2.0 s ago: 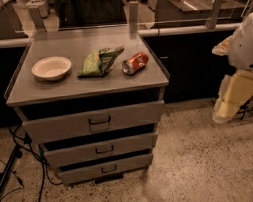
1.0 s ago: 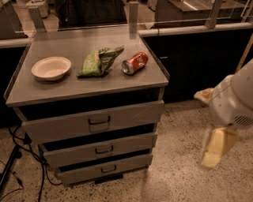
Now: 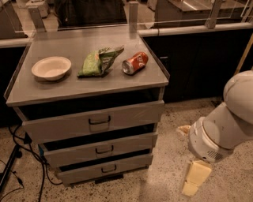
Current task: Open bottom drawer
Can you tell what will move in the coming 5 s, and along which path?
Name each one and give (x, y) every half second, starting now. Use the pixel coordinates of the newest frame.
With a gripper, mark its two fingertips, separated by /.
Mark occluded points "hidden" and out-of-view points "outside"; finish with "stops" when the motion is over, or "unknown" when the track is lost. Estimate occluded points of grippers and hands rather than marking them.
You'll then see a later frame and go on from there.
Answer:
white gripper with yellow fingers: (178, 129)/(186, 197) (170, 134)/(177, 199) (152, 139)/(157, 197) (145, 142)/(149, 196) (144, 145)/(149, 200) (145, 154)/(150, 200) (146, 158)/(149, 200) (142, 161)/(145, 200) (135, 160)/(136, 200) (130, 159)/(130, 199) (129, 163)/(129, 200)

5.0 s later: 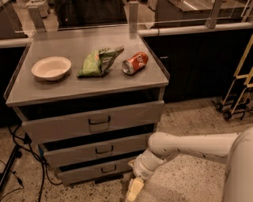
white gripper with yellow fingers: (129, 163)/(129, 200) (126, 170)/(126, 200) (125, 174)/(123, 200) (124, 173)/(120, 200) (124, 170)/(118, 198) (124, 167)/(116, 196) (124, 165)/(116, 193) (124, 163)/(115, 189) (125, 161)/(115, 186) (125, 160)/(114, 185) (125, 158)/(113, 182)

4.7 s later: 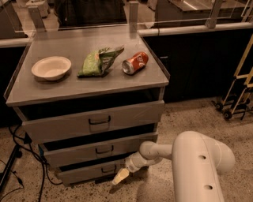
grey drawer with black handle: (106, 169) (106, 169) (106, 169) (106, 169) (106, 169) (106, 172) (106, 174) (107, 176) (107, 178) stops
white gripper with yellow fingers: (125, 159)/(113, 183) (125, 158)/(113, 182) (125, 158)/(113, 181) (124, 159)/(113, 182) (123, 160)/(113, 182) (124, 162)/(113, 185) (126, 164)/(115, 188) (134, 168)/(123, 194) (140, 171)/(129, 199) (140, 172)/(128, 200) (137, 172)/(126, 199)

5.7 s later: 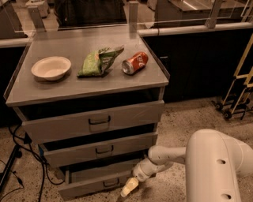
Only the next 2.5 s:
grey drawer with black handle: (107, 178) (107, 178) (107, 178) (107, 178) (108, 180) (109, 184)
white gripper with yellow fingers: (133, 169)/(123, 195) (132, 169)/(121, 194) (130, 169)/(121, 193) (129, 169)/(120, 191) (130, 172)/(121, 194) (131, 175)/(123, 197)

